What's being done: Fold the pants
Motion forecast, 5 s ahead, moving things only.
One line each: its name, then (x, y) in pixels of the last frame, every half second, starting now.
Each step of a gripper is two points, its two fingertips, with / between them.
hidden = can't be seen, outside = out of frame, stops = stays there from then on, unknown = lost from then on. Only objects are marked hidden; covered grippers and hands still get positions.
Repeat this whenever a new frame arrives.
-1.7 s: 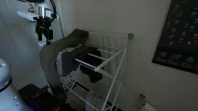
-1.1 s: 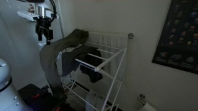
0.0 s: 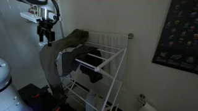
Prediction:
gripper: (50, 46)/(42, 42) (52, 53)/(42, 47) (50, 61)/(39, 55) (56, 66)/(45, 59) (57, 65)/(46, 59) (56, 63)/(44, 57) (56, 60)/(45, 55) (60, 61)/(49, 57) (59, 60)/(49, 55) (56, 57)/(51, 55) (48, 57)/(48, 56)

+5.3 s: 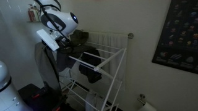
olive green pants: (56, 55) (57, 53) (59, 50) (60, 48) (62, 49) (62, 50) stops
gripper: (44, 49)/(44, 49) (43, 33)/(43, 33) (48, 23)/(48, 23) (66, 19)/(66, 18) (79, 19)/(79, 19) (84, 30)/(83, 29) (84, 33)/(80, 29) (73, 25)/(66, 18) (56, 20)/(47, 16) (36, 23)/(30, 23) (26, 29)/(23, 31)

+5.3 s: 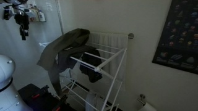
gripper: (27, 37)/(24, 40) (34, 49)/(31, 52) (41, 57)/(37, 58) (45, 57)/(41, 59) (46, 56)/(42, 59) (45, 53)/(42, 59) (46, 52)/(44, 58) (47, 52)/(46, 59) (46, 52)/(46, 58) (48, 51)/(48, 58) (48, 50)/(50, 57)

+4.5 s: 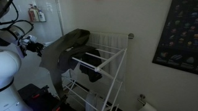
olive green pants: (62, 51) (62, 51) (62, 51) (61, 51) (59, 50) (57, 48) (55, 46) (56, 41) (62, 38) (69, 42) (70, 41)
gripper: (48, 51)/(48, 58) (48, 50)/(50, 57) (49, 50)/(50, 54) (48, 52)/(48, 53) (44, 50)/(44, 50) (38, 45)/(38, 45) (38, 36)/(38, 36) (43, 21)/(43, 21) (65, 9)/(65, 9) (77, 16)/(77, 16) (78, 16)/(78, 16)

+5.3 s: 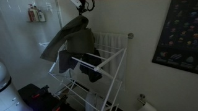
olive green pants: (71, 39) (72, 42) stops
gripper: (80, 15)/(80, 15) (84, 25)/(83, 25) (85, 27)/(81, 24) (87, 17)/(79, 11) (92, 23)/(85, 20) (86, 39)/(80, 36) (73, 41)/(71, 40) (63, 28)/(63, 28) (71, 29)/(67, 28) (85, 39)/(79, 39) (84, 47)/(83, 47)

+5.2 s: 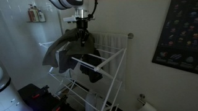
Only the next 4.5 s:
olive green pants: (72, 43) (70, 41) (69, 38) (71, 38) (70, 42) (70, 44) (70, 43) stops
gripper: (83, 46)/(83, 46) (77, 44)/(77, 44) (68, 28)/(68, 28) (73, 24)/(72, 24) (78, 33)/(78, 33) (77, 36)/(77, 36) (77, 29)/(74, 26) (74, 20)/(69, 15) (64, 24)/(58, 20) (58, 42)/(51, 38)

